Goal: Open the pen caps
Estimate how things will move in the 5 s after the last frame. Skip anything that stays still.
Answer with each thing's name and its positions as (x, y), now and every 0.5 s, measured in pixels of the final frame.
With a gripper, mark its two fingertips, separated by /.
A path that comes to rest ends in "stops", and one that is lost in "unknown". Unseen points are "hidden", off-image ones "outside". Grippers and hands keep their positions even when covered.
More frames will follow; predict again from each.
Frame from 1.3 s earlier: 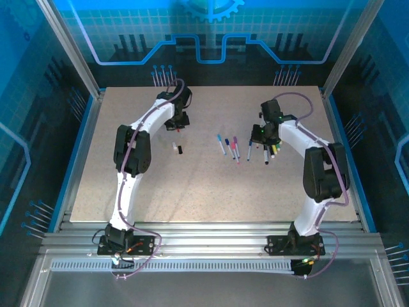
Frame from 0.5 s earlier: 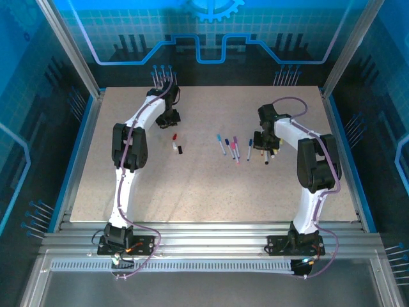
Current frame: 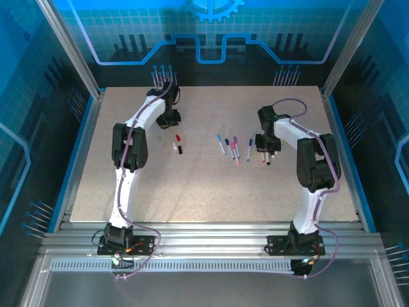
white pen with light blue tip: (222, 146) (222, 146) (222, 146) (222, 146) (220, 146) (215, 146) (214, 147) (216, 146) (216, 146) (218, 173) hidden
robot's left gripper: (168, 127)/(172, 126) (186, 121)/(194, 119) (212, 130)/(220, 128) (214, 135)/(222, 134) (216, 139)/(219, 138) (211, 140)/(211, 140) (214, 135)/(215, 135) (217, 138)/(217, 138) (214, 138)/(217, 137) (213, 128)/(213, 128) (199, 133)/(199, 133)
robot's right gripper: (262, 151)/(266, 151) (253, 143)/(259, 144) (249, 151)/(257, 152) (250, 151)/(258, 152) (249, 152)/(256, 153) (234, 152)/(242, 154) (218, 152)/(225, 154) (213, 150)/(216, 151) (214, 150)/(214, 150) (214, 175)/(215, 175) (237, 163)/(238, 163)

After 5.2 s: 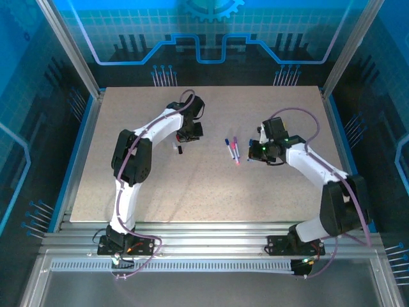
pink pen cap: (233, 146) (233, 146) (233, 146) (233, 146) (233, 146) (233, 146) (233, 146) (233, 147) (236, 155) (238, 159) (238, 159)
white pen with pink tip: (236, 155) (236, 155) (236, 155) (236, 155) (236, 155) (236, 155) (236, 155) (240, 151) (245, 159) (246, 167) (246, 167)
robot's left gripper: (193, 139)/(194, 139) (189, 143)/(190, 143) (185, 142)/(190, 142) (185, 140)/(192, 139) (208, 129)/(215, 128) (220, 139)/(228, 137) (223, 143)/(231, 141) (223, 143)/(229, 142) (222, 143)/(226, 142) (223, 143)/(225, 142) (218, 143)/(219, 142)
robot's right gripper: (251, 154)/(251, 154) (260, 155)/(260, 155) (260, 156)/(264, 157) (259, 152)/(264, 153) (250, 145)/(258, 146) (249, 148)/(258, 149) (251, 148)/(259, 149) (251, 149)/(258, 151) (250, 150)/(257, 151) (250, 152)/(257, 153) (239, 150)/(246, 152)

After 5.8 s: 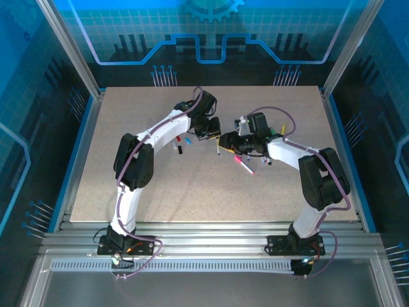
white pen with dark blue tip: (217, 146) (218, 145) (218, 145) (218, 150) (227, 158) (247, 158) (257, 151) (259, 155) (260, 157) stops
robot's left gripper: (216, 136)/(217, 135) (218, 135)/(219, 134) (215, 136)/(220, 135) (216, 136)/(218, 135) (207, 115)/(208, 115) (200, 135)/(201, 135) (193, 143)/(194, 143) (189, 141)/(196, 140) (190, 135)/(198, 134) (201, 140)/(210, 138) (204, 141)/(212, 138)
robot's right gripper: (218, 144)/(224, 147) (215, 147)/(218, 148) (216, 148)/(216, 148) (214, 148)/(214, 148) (222, 197)/(223, 197) (247, 154)/(247, 154) (256, 153)/(257, 153) (259, 160)/(259, 160) (258, 160)/(263, 160) (249, 154)/(257, 154) (243, 166)/(249, 165)

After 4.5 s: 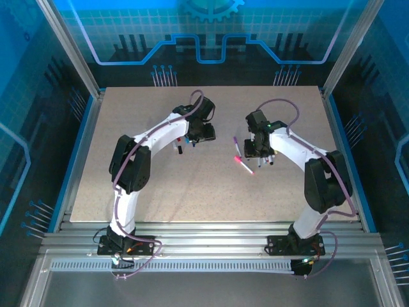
pink pen cap: (238, 159) hidden hidden hidden hidden (215, 146) (213, 143) (212, 143) hidden hidden hidden
white pen with pink tip: (246, 167) (245, 168) (245, 168) (243, 168) (234, 165) (219, 158) (216, 154) (214, 153) (216, 167) (228, 180) (249, 159)
robot's left gripper: (201, 139)/(210, 138) (204, 141)/(212, 138) (205, 141)/(213, 139) (205, 143)/(213, 140) (207, 143)/(214, 140) (210, 143)/(218, 140) (212, 144)/(218, 142) (214, 144)/(216, 143) (215, 143)/(217, 142) (199, 109)/(201, 108) (203, 142)/(205, 142)
robot's right gripper: (249, 154)/(258, 154) (243, 166)/(249, 165) (244, 170)/(249, 169) (246, 170)/(247, 170) (233, 166)/(233, 166) (219, 159)/(220, 159) (216, 154)/(216, 154) (213, 154)/(216, 154) (214, 156)/(214, 156) (229, 198)/(229, 198) (250, 161)/(250, 161)

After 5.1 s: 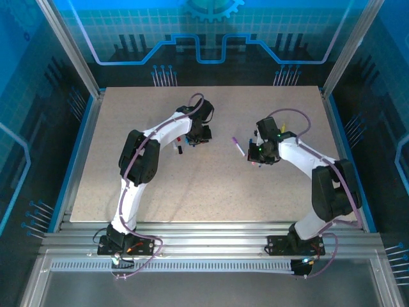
white pen with pink tip: (251, 155) (254, 154) (258, 157) stops
medium blue pen cap: (251, 142) (251, 142) (251, 142) (251, 142) hidden hidden hidden (238, 131) (233, 132) (225, 132) (219, 133)
white pen with medium blue tip: (249, 152) (249, 152) (249, 152) (249, 152) (249, 152) (249, 152) (249, 151) (243, 146) (234, 143) (226, 144) (220, 145)
robot's left gripper: (201, 142)/(203, 142) (196, 144)/(199, 144) (195, 144)/(199, 144) (195, 142)/(200, 142) (200, 139)/(205, 138) (207, 141)/(211, 140) (208, 141)/(212, 140) (208, 141)/(217, 138) (211, 134)/(222, 130) (211, 134)/(222, 129) (216, 134)/(221, 132)
robot's right gripper: (252, 158)/(252, 158) (254, 158)/(255, 158) (256, 161)/(258, 161) (257, 162)/(262, 162) (254, 151)/(260, 151) (247, 153)/(252, 154) (248, 153)/(250, 153) (245, 150)/(245, 150) (230, 146)/(231, 146) (222, 149)/(222, 149) (220, 146)/(220, 146)

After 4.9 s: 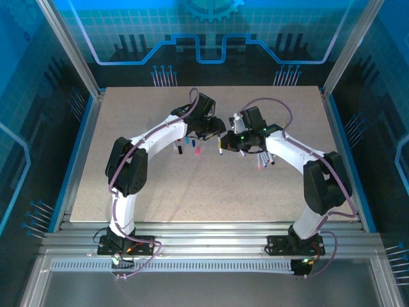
medium blue pen cap: (219, 133) hidden hidden hidden hidden (205, 144) stops
white pen with medium blue tip: (220, 145) (219, 149) (218, 153) (217, 157) (240, 161) (252, 150) (257, 155) stops
robot's left gripper: (214, 135)/(222, 131) (219, 134)/(220, 133) (218, 137)/(219, 137) (214, 134)/(215, 133) (211, 128)/(213, 128) (203, 142)/(204, 142) (199, 144)/(206, 144) (198, 146)/(205, 145) (199, 141)/(206, 141) (201, 141)/(208, 140) (202, 142)/(209, 141)
robot's right gripper: (220, 146)/(221, 146) (219, 146)/(221, 146) (216, 148)/(218, 149) (216, 156)/(216, 156) (240, 161)/(240, 161) (254, 151)/(254, 151) (256, 157)/(257, 157) (258, 157)/(262, 157) (251, 152)/(255, 152) (241, 151)/(246, 151) (240, 152)/(243, 152)

